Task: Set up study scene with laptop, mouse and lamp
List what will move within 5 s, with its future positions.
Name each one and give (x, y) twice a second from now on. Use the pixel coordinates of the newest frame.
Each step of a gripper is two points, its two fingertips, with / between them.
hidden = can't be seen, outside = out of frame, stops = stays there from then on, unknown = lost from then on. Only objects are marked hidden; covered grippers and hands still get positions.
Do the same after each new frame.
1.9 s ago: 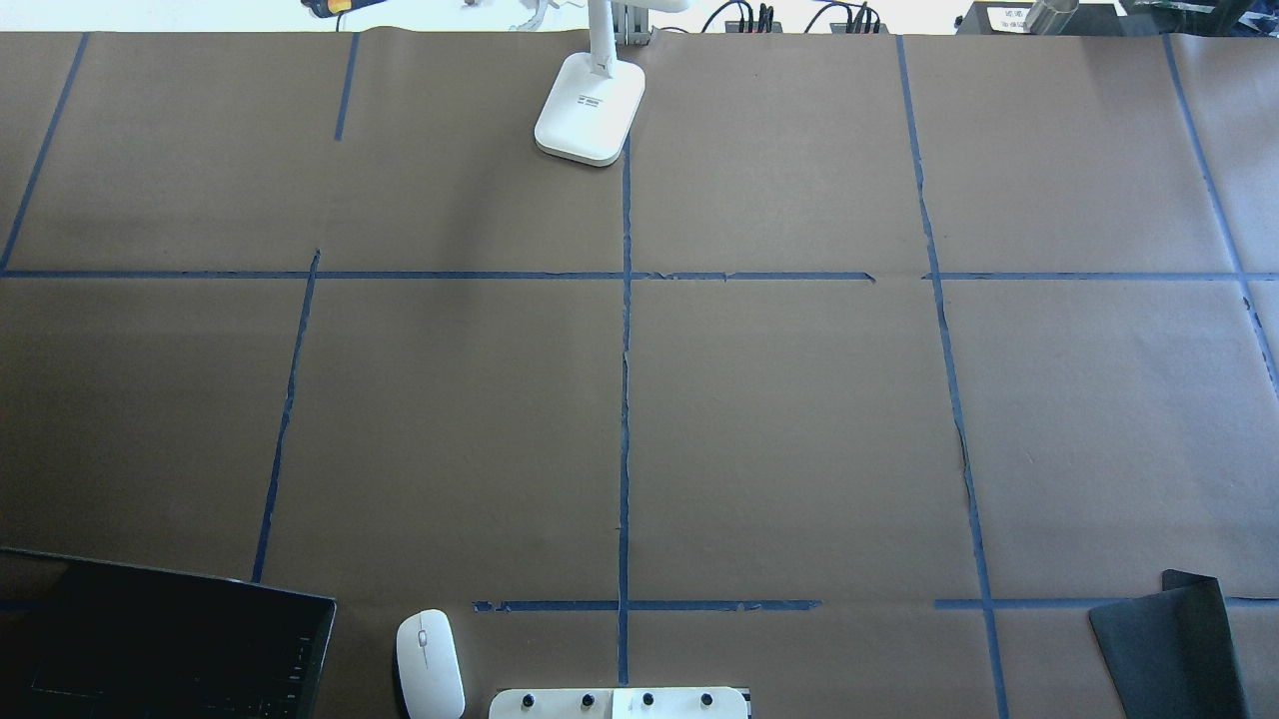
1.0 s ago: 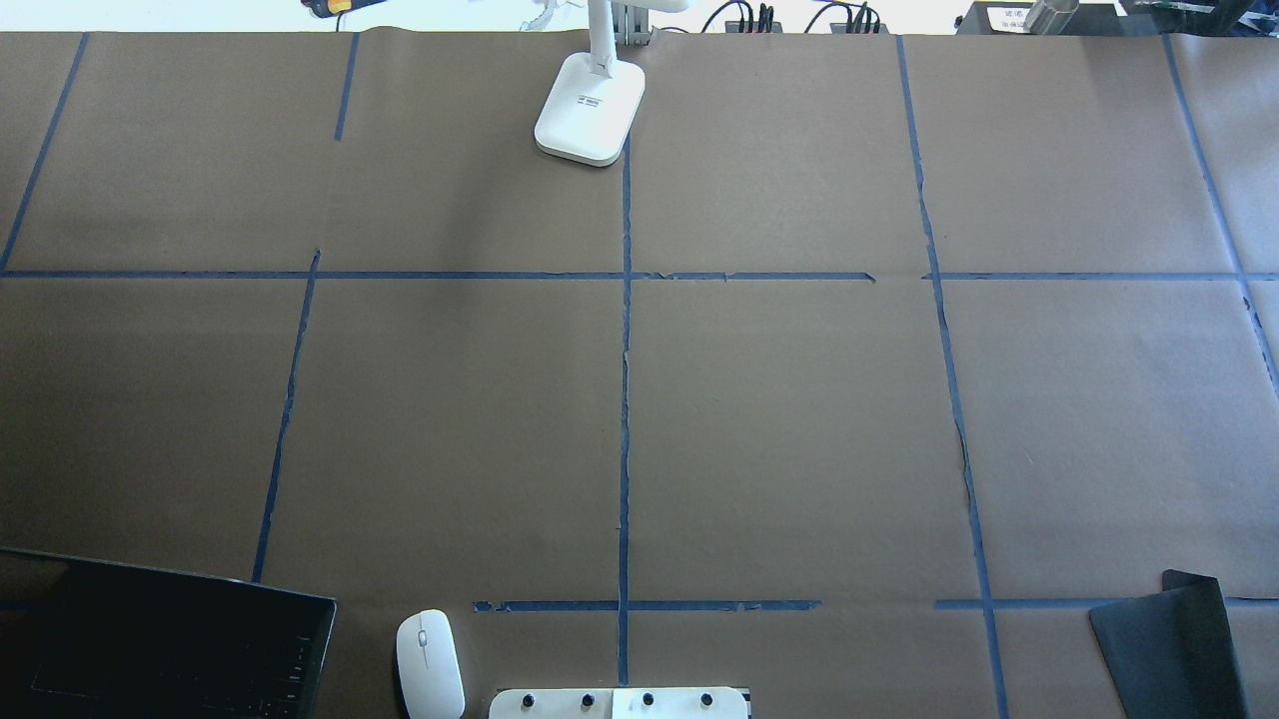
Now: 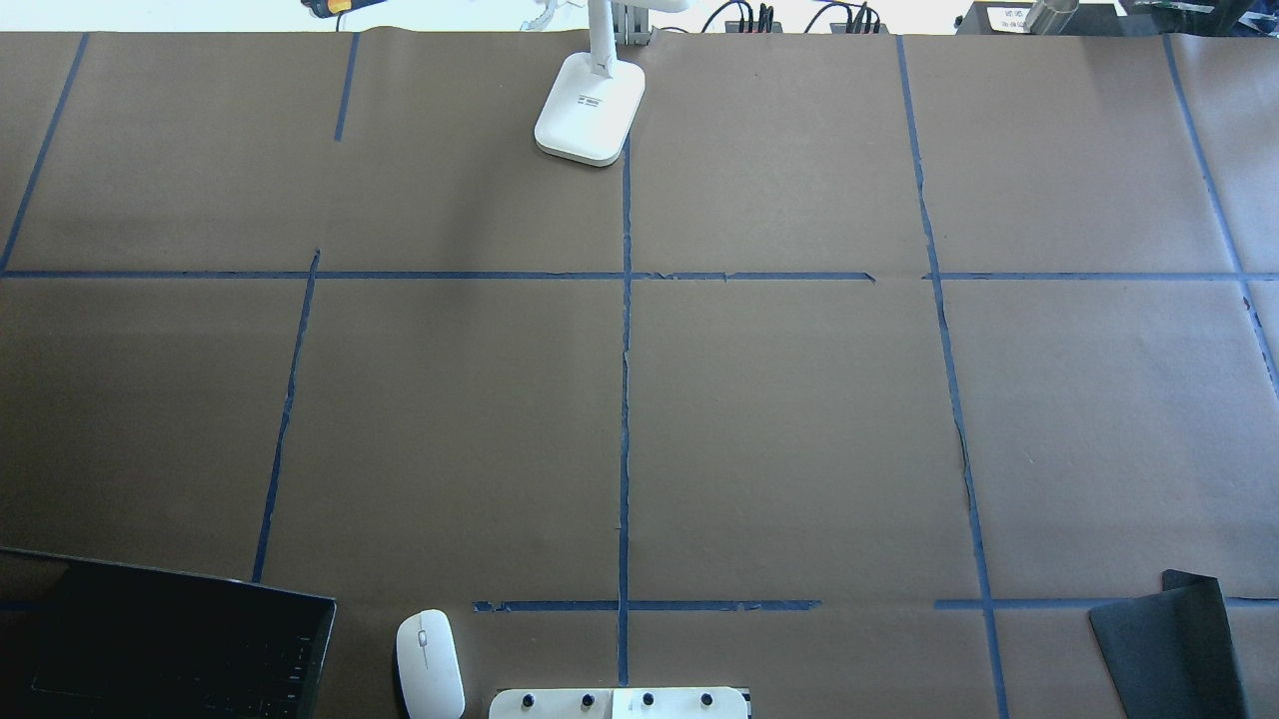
grey laptop: (160, 651) (160, 651) (160, 651) (160, 651) (160, 651) (160, 651) (160, 654) (157, 661) (151, 642) (195, 564) (259, 474)
robot's left gripper: outside outside outside outside/(11, 459) outside/(81, 496) (19, 600)/(105, 509) (57, 607)/(115, 535) (84, 583)/(95, 568) (81, 532)/(85, 527) (105, 447)/(109, 442) (219, 322)/(222, 317)

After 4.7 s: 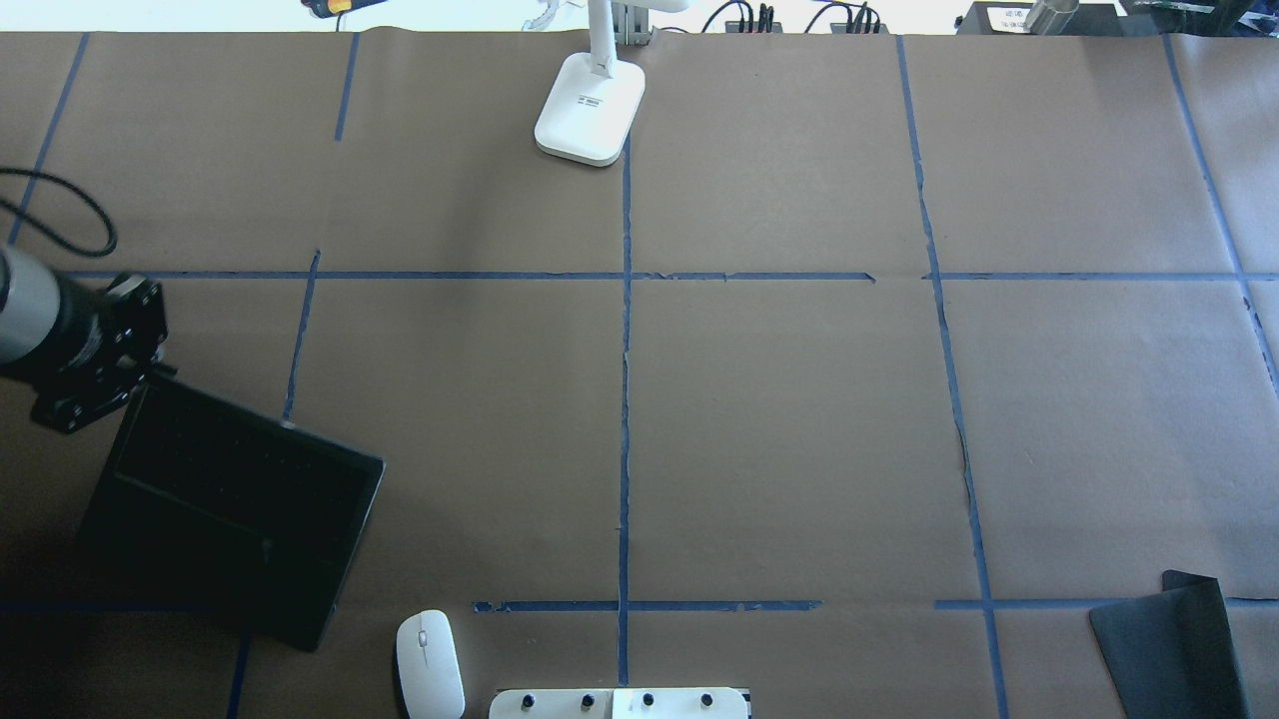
grey laptop: (228, 511) (291, 437) (419, 335) (526, 326) (566, 307) (602, 288) (630, 274) stops
robot's left gripper: (159, 383)/(163, 378) (280, 279)/(283, 274) (419, 216)/(421, 212) (577, 197)/(578, 193) (636, 181)/(636, 176) (633, 179)/(633, 175) (642, 187)/(645, 142) (639, 168)/(648, 115) (600, 197)/(617, 141) (516, 246)/(547, 192) (450, 290)/(498, 241)
robot's right gripper: outside outside outside outside outside outside outside (1194, 358)/(1260, 366) (1122, 413)/(1190, 429) (1166, 503)/(1237, 519) (1174, 561)/(1246, 582)

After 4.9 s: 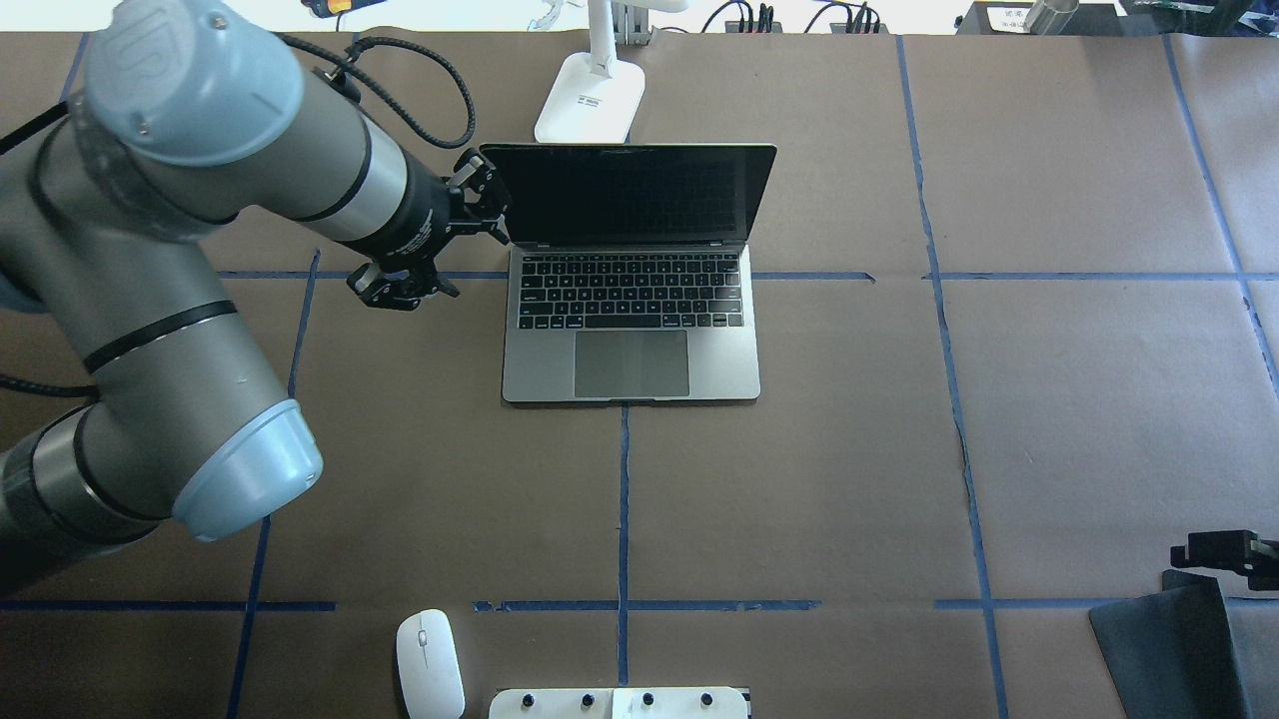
black mouse pad: (1171, 655) (1171, 655) (1167, 657) (1131, 650) (1040, 574) (955, 486) (860, 365) (811, 302) stops
robot's left gripper: (459, 284)/(503, 235) (413, 311)/(482, 245) (408, 314)/(477, 248) (398, 325)/(467, 259) (371, 388)/(449, 328) (351, 430)/(433, 377) (334, 505)/(420, 459) (334, 542)/(423, 499) (334, 604)/(425, 566) (349, 663)/(439, 631) (372, 682)/(460, 654)
robot's right gripper: (1176, 553)/(1247, 574) (1171, 586)/(1239, 606) (1176, 593)/(1214, 604) (1163, 589)/(1164, 589) (1070, 511)/(1071, 511) (955, 369)/(956, 369) (873, 263)/(874, 263) (848, 244)/(851, 245) (845, 211)/(894, 243) (890, 185)/(943, 224) (896, 185)/(949, 224)

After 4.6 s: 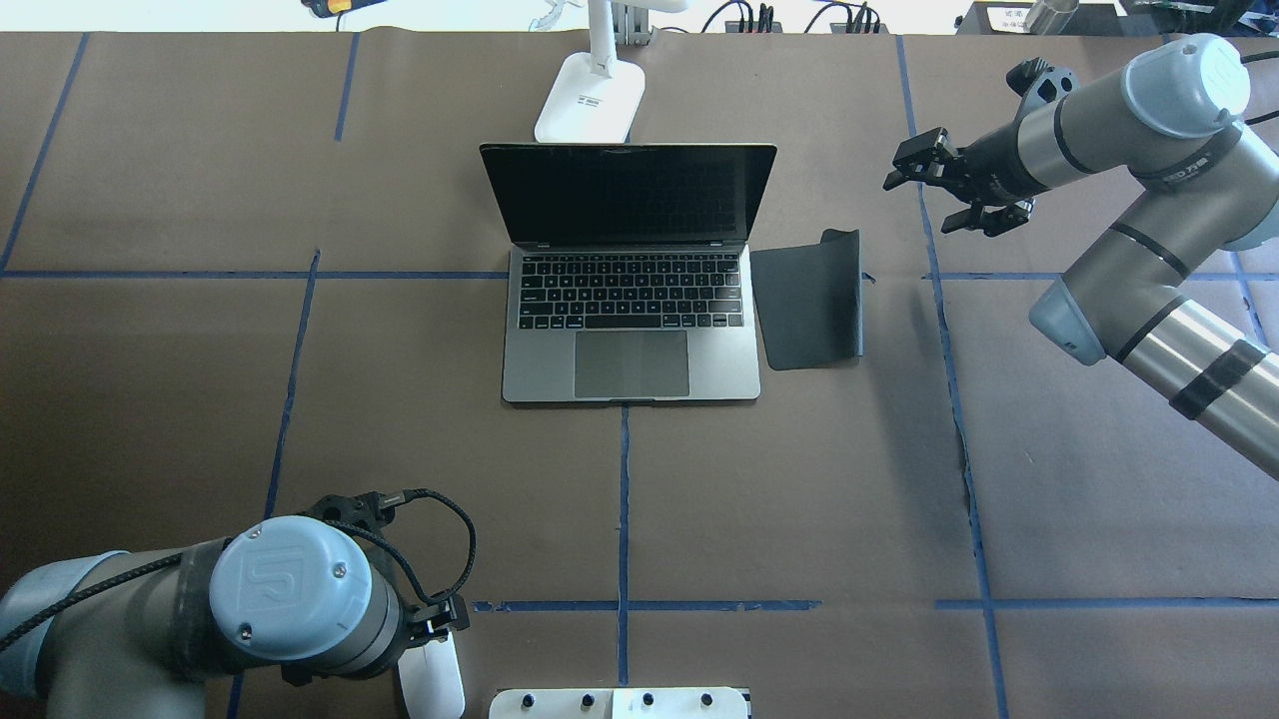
white computer mouse: (430, 665) (430, 665) (430, 665) (430, 665) (432, 665) (436, 662) (481, 614) (557, 534) (633, 455) (724, 369) (792, 303)
robot's left gripper: (352, 667)/(442, 637) (374, 683)/(462, 654) (383, 680)/(469, 652) (390, 677)/(473, 650) (394, 675)/(470, 650) (407, 665)/(460, 648) (462, 606)/(515, 595) (522, 529)/(575, 530) (611, 441)/(662, 446) (712, 350)/(760, 352) (767, 296)/(815, 296)
robot's right gripper: (892, 185)/(945, 224) (896, 186)/(950, 225) (896, 186)/(949, 225) (894, 185)/(947, 224) (894, 184)/(947, 223) (891, 181)/(945, 220) (895, 170)/(948, 210) (924, 152)/(976, 195) (964, 149)/(1017, 193) (989, 169)/(1043, 208) (991, 174)/(1045, 212)

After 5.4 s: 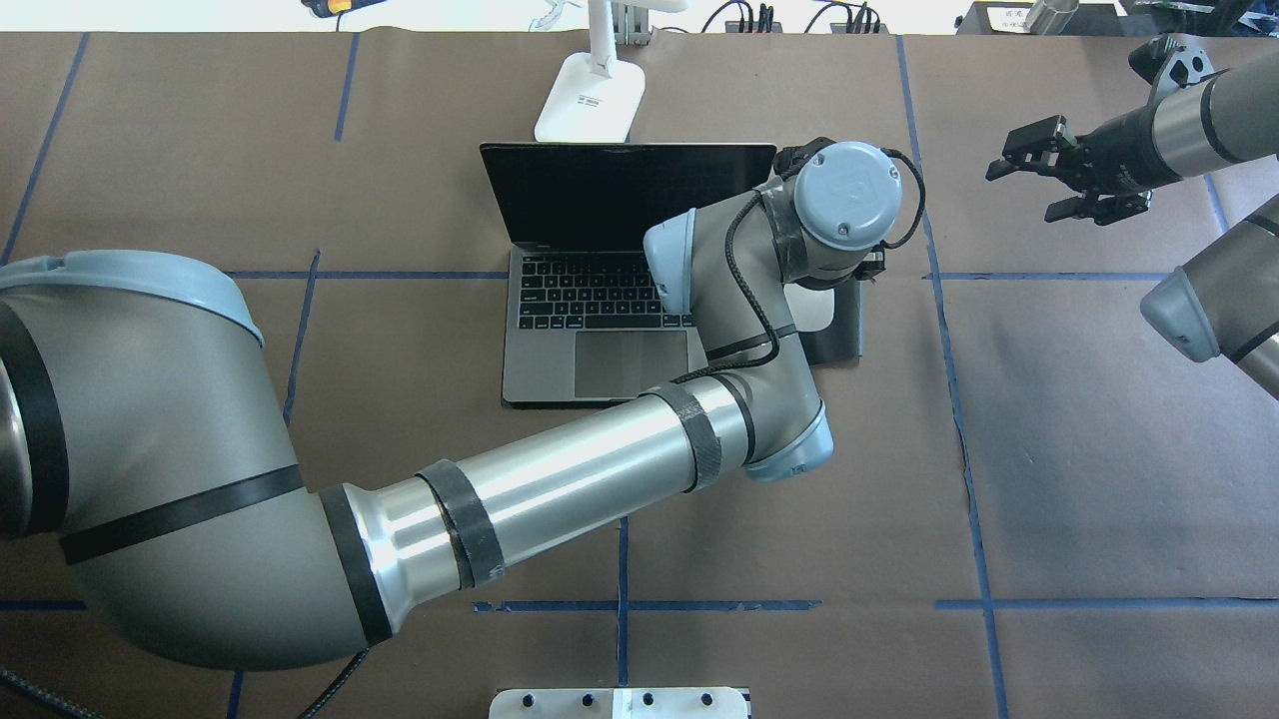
robot's left gripper: (783, 279)/(829, 277) (786, 290)/(831, 287) (788, 301)/(839, 297) (788, 298)/(860, 294) (829, 280)/(908, 270) (798, 270)/(880, 255) (679, 259)/(756, 241) (553, 268)/(624, 255) (387, 212)/(454, 201) (170, 213)/(237, 217) outside/(1, 248)
robot's right gripper: (991, 174)/(1045, 212) (988, 176)/(1042, 214) (986, 177)/(1041, 214) (989, 173)/(1043, 211) (1007, 167)/(1061, 206) (1043, 167)/(1098, 206) (1080, 196)/(1135, 231) (1124, 277)/(1181, 299) (1178, 298)/(1242, 313) outside outside

